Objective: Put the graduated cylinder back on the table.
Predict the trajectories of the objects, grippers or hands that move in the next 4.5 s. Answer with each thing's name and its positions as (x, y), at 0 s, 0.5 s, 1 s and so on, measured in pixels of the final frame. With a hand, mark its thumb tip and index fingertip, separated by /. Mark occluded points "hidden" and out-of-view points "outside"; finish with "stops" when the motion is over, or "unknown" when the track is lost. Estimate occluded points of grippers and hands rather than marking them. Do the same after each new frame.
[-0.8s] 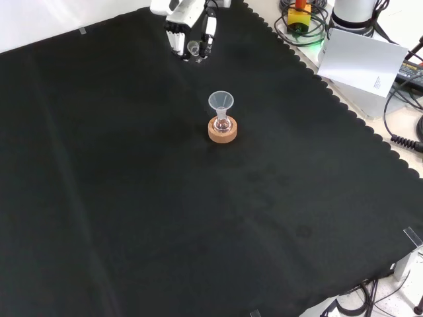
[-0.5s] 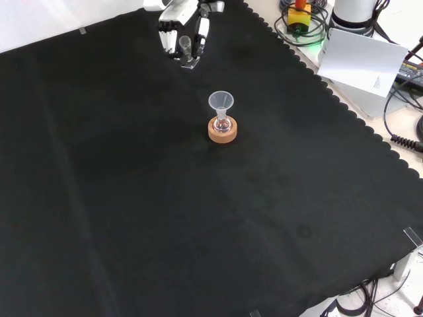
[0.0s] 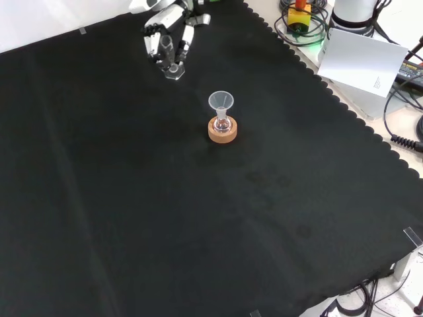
clear glass graduated cylinder: (171, 57) (153, 71) (145, 81) (137, 90) (135, 92) (135, 94) (132, 95) stops
five-fingered robot hand: (178, 61)/(161, 63) (161, 76)/(143, 79) (152, 86)/(135, 89) (145, 95)/(128, 97) (143, 97)/(126, 99) (144, 99)/(125, 102) (147, 100)/(120, 103) (150, 95)/(109, 96) (151, 85)/(103, 85) (155, 56)/(106, 52)

